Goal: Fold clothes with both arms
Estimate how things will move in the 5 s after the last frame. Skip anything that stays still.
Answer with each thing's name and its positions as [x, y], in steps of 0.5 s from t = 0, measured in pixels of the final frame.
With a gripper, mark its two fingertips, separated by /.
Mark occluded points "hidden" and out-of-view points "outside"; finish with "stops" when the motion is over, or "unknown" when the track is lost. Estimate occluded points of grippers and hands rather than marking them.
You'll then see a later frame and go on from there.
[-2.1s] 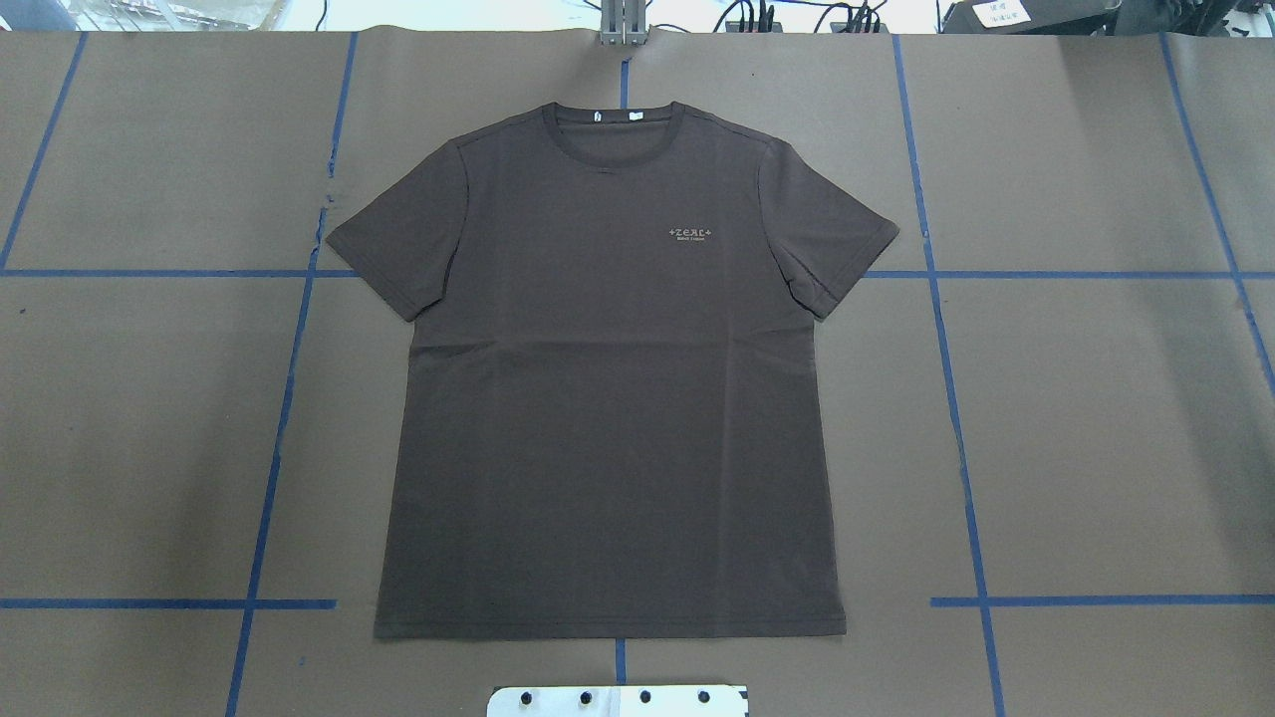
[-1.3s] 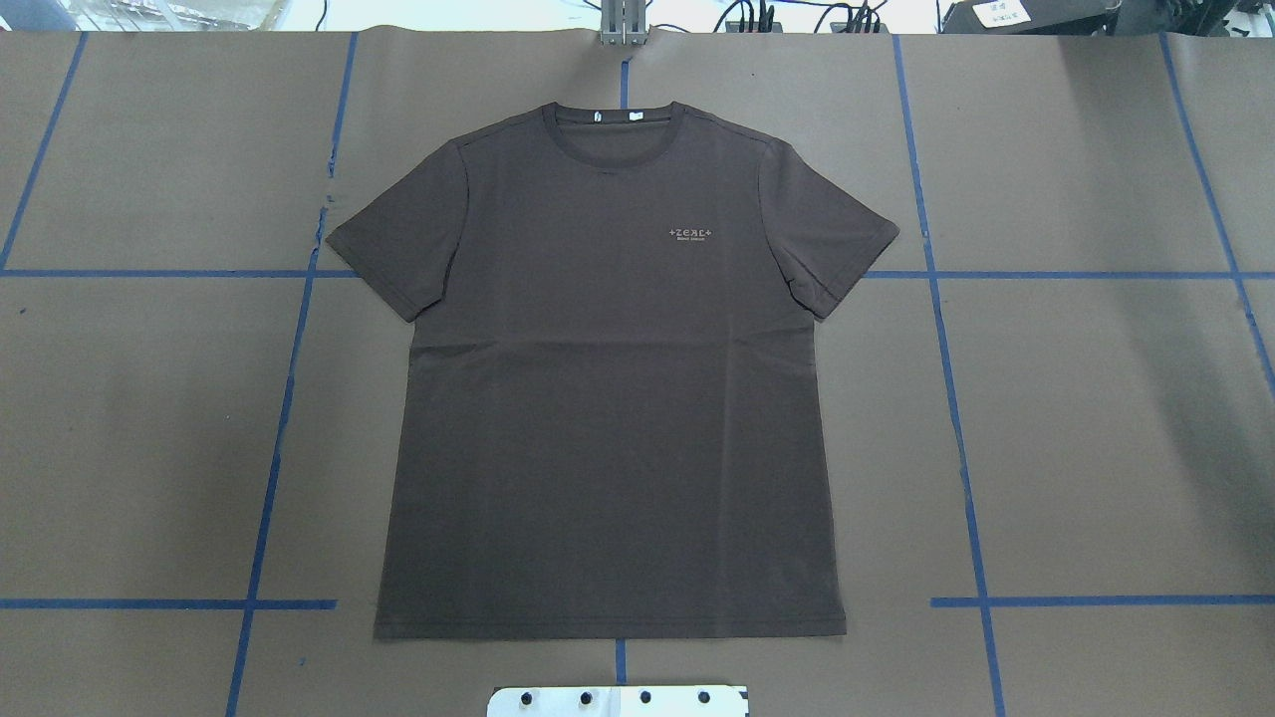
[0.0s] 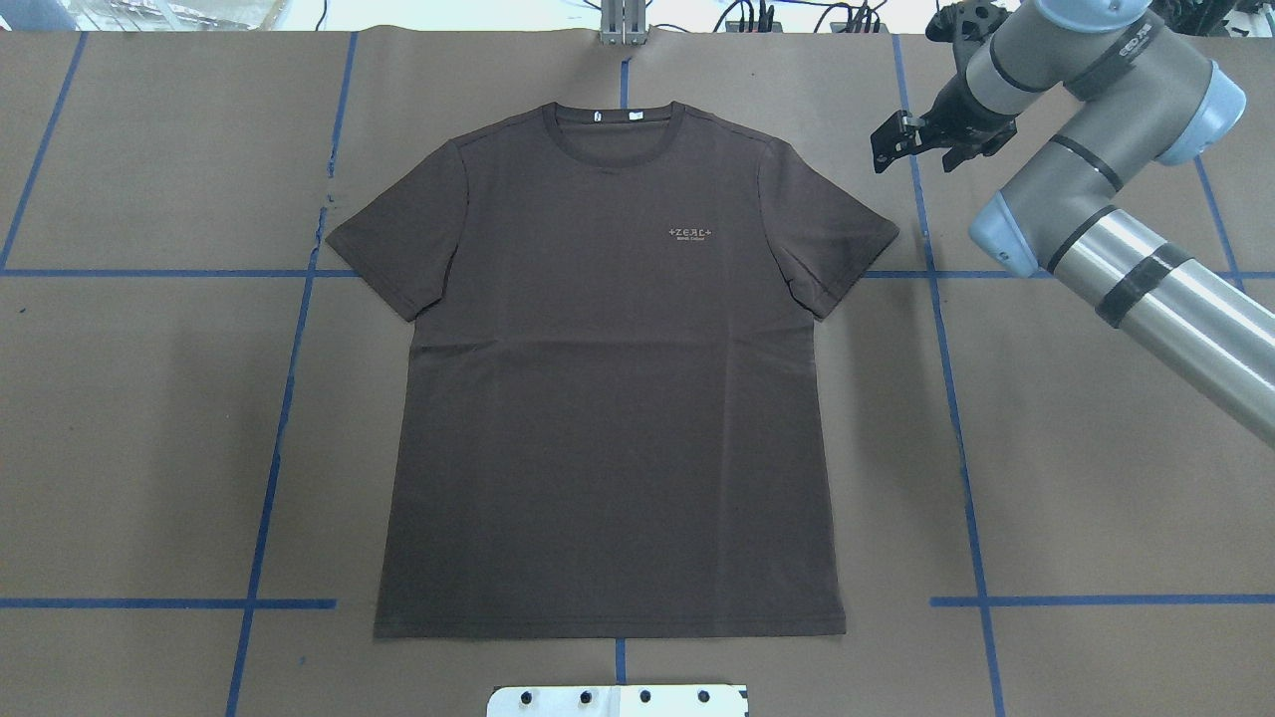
robot's left gripper: outside outside outside outside outside outside outside outside [136, 128]/[207, 120] [267, 203]/[333, 185] [288, 219]/[353, 201]
robot's right gripper: [879, 170]/[943, 169] [858, 220]/[920, 218] [863, 234]/[913, 232] [873, 235]/[893, 234] [859, 216]/[860, 216] [770, 176]/[771, 176] [696, 194]/[697, 194] [666, 202]/[714, 198] [726, 190]/[798, 193] [776, 185]/[849, 190] [777, 182]/[850, 187]

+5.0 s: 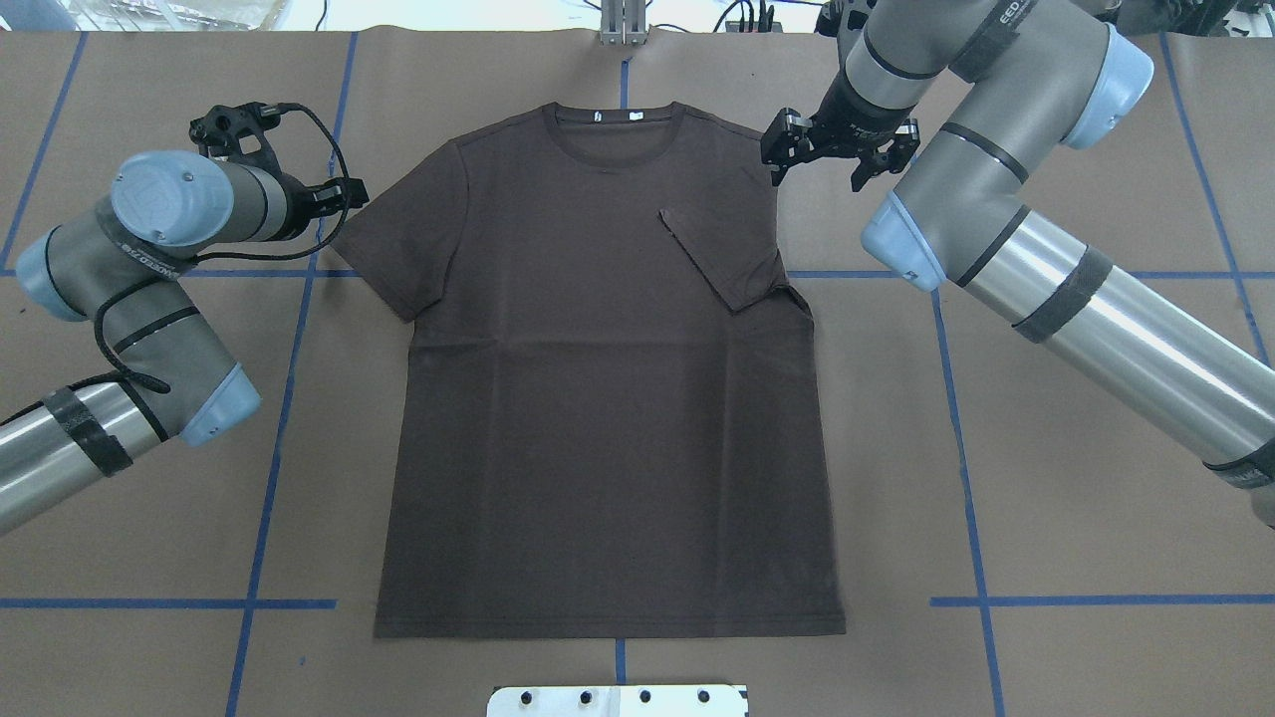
robot's left gripper: [288, 220]/[352, 202] [296, 233]/[360, 216] [305, 239]/[365, 224] [320, 236]/[358, 226] [350, 225]/[351, 225] [429, 184]/[430, 184] [535, 167]/[536, 167] [536, 192]/[573, 177] [467, 236]/[536, 221] [368, 273]/[447, 266] [349, 282]/[429, 275]
robot's right gripper: [777, 182]/[850, 187] [777, 182]/[850, 187] [780, 183]/[852, 188] [780, 183]/[853, 188] [782, 184]/[854, 189] [786, 187]/[858, 192] [788, 189]/[860, 194] [789, 193]/[861, 198] [785, 260]/[857, 271] [784, 478]/[860, 493] [791, 608]/[869, 625]

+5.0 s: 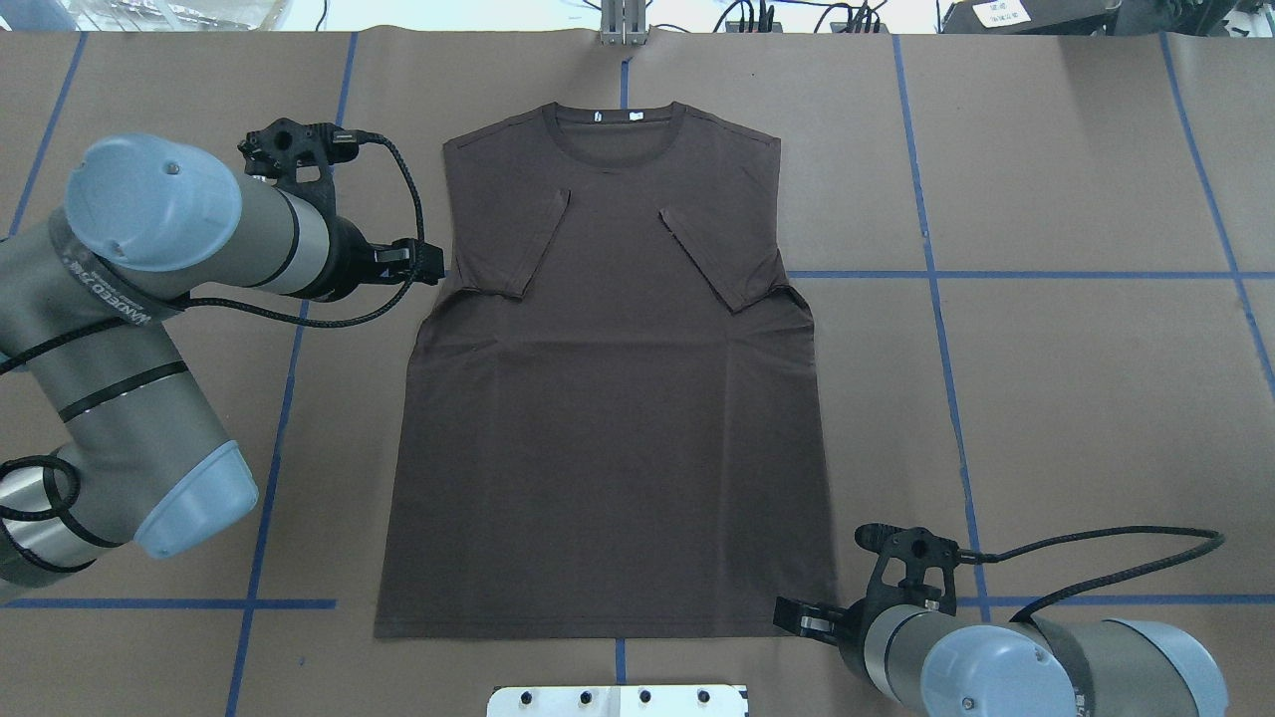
robot's left gripper: [349, 282]/[429, 275] [350, 280]/[430, 273] [350, 280]/[431, 274] [350, 281]/[430, 274] [349, 281]/[430, 274] [345, 296]/[424, 282] [350, 454]/[422, 420] [343, 608]/[415, 564] [339, 644]/[411, 600] [343, 643]/[410, 602] [378, 627]/[397, 616]
robot's right gripper: [792, 609]/[870, 626] [797, 617]/[872, 634] [796, 609]/[871, 626] [806, 600]/[868, 616] [835, 606]/[838, 607] [832, 601]/[834, 601] [826, 584]/[827, 585] [822, 577]/[823, 578] [821, 573]/[822, 573] [822, 569]/[823, 569] [824, 563]/[826, 563]

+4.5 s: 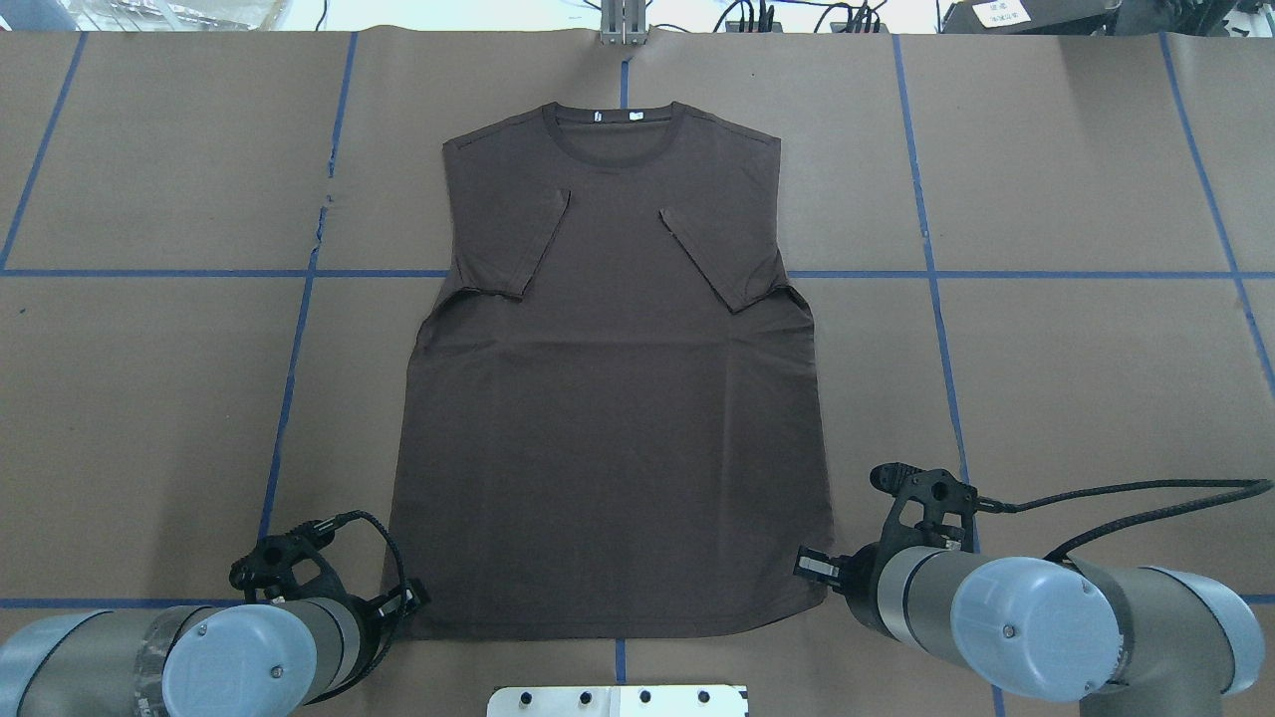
dark brown T-shirt: [612, 382] [614, 395] [617, 407] [619, 419] [635, 445] [626, 365] [620, 335] [623, 315] [625, 298] stops
robot's left gripper: [342, 643]/[409, 601] [375, 629]/[399, 614] [388, 624]/[390, 623] [381, 638]/[383, 636] [404, 632]/[407, 631] [385, 463]/[388, 462] [387, 343]/[389, 342] [415, 259]/[417, 258] [412, 226]/[414, 225] [417, 205]/[419, 204] [428, 196]/[440, 192]
robot's right gripper: [822, 569]/[823, 570] [824, 563]/[826, 564] [831, 561]/[832, 561] [868, 612]/[869, 612] [895, 620]/[896, 621] [869, 449]/[871, 449] [850, 320]/[852, 320] [825, 231]/[826, 231] [822, 173]/[823, 174] [810, 158]/[812, 158] [798, 155]/[800, 156]

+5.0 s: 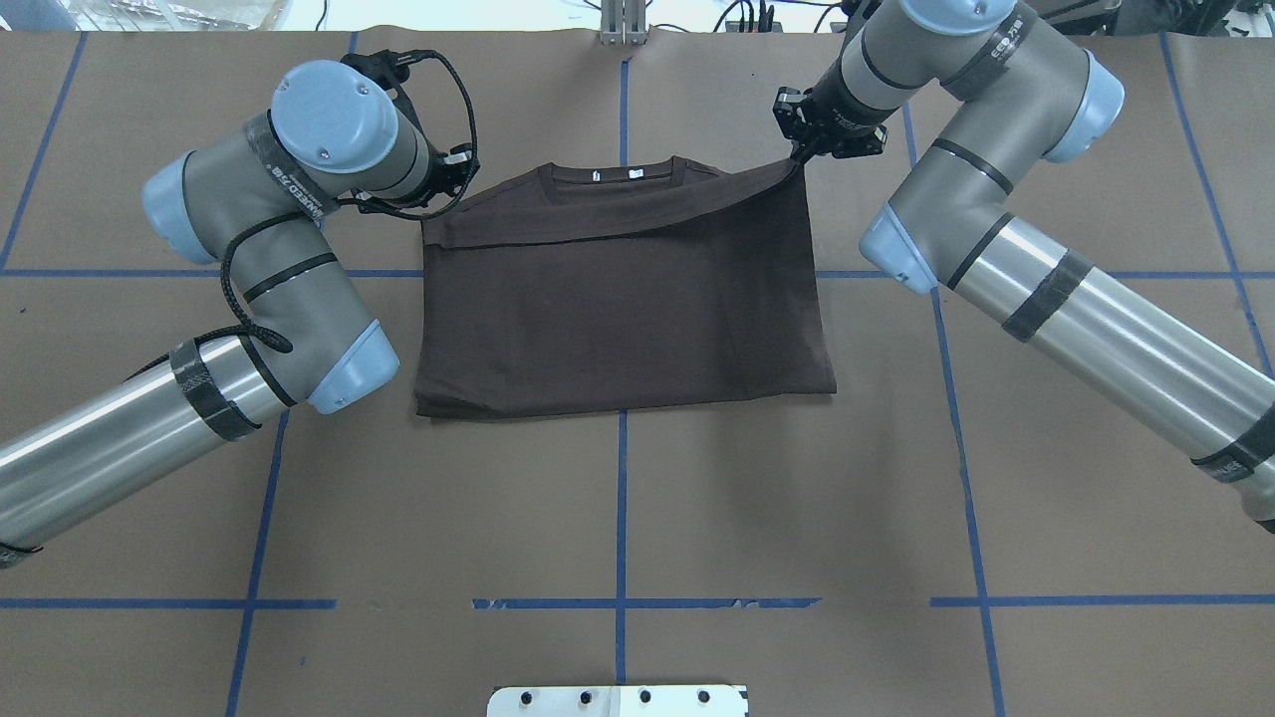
dark brown T-shirt: [624, 293] [624, 294] [624, 295] [624, 295] [650, 316] [689, 349] [763, 436] [777, 460] stops
robot's left gripper: [426, 197]/[443, 191] [402, 200]/[470, 175] [410, 192]/[481, 165] [411, 191]/[482, 164] [411, 190]/[482, 162] [414, 187]/[487, 159] [423, 191]/[496, 162] [448, 327]/[520, 291] [498, 495]/[560, 449] [518, 511]/[570, 467] [536, 499]/[566, 473]
robot's right gripper: [798, 156]/[800, 157] [770, 167]/[824, 187] [784, 307]/[850, 323] [788, 369]/[851, 381] [811, 384]/[822, 386] [874, 439]/[876, 439] [959, 617]/[962, 617] [910, 600]/[959, 605] [860, 453]/[936, 472] [850, 416]/[925, 437] [851, 412]/[925, 434]

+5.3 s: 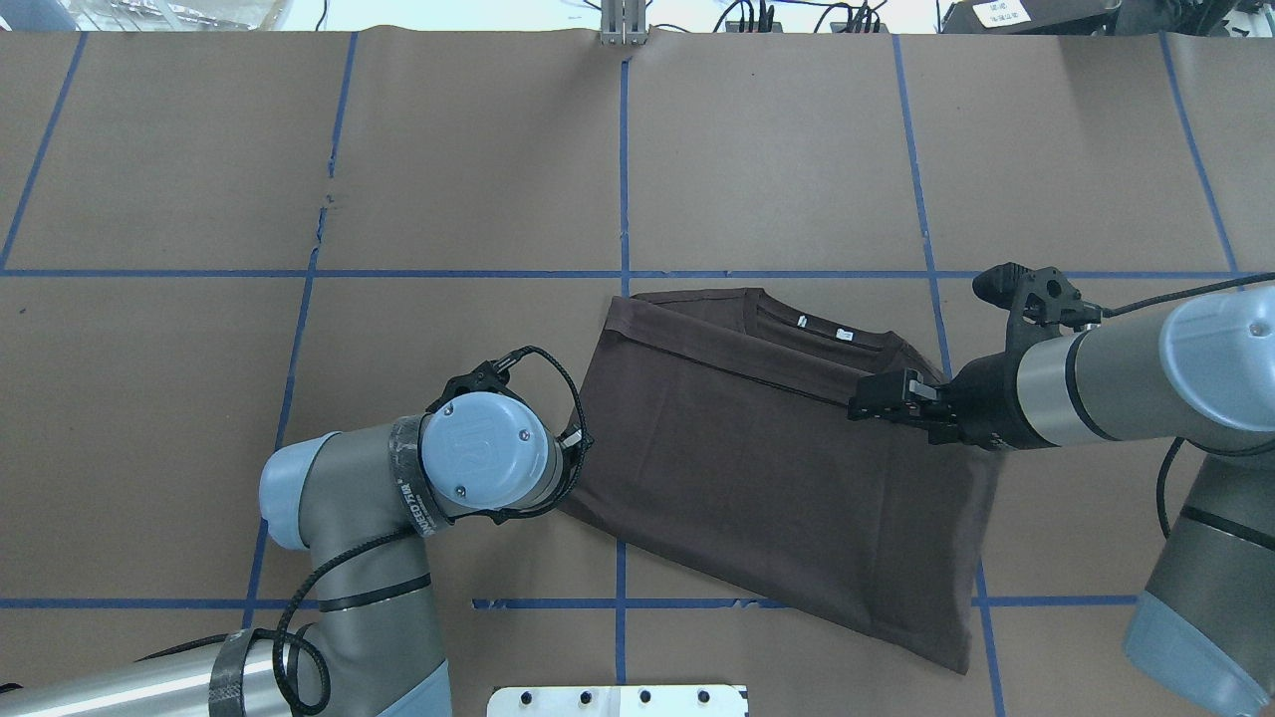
dark brown T-shirt: [781, 464] [761, 452] [670, 396] [640, 340] stops
robot's left gripper: [547, 479]/[550, 476] [523, 415]/[524, 414] [469, 254]/[470, 254] [521, 160]/[522, 159] [513, 141]/[544, 127] [477, 104]/[543, 80] [425, 108]/[505, 88] [419, 136]/[500, 115] [413, 143]/[494, 123] stops
robot's right gripper: [852, 411]/[926, 433] [853, 410]/[927, 432] [852, 410]/[926, 432] [848, 410]/[922, 432] [820, 398]/[894, 419] [771, 394]/[845, 407] [700, 426]/[776, 423] [703, 467]/[776, 451] [722, 484]/[794, 464] [733, 487]/[805, 467] [749, 475]/[821, 453]

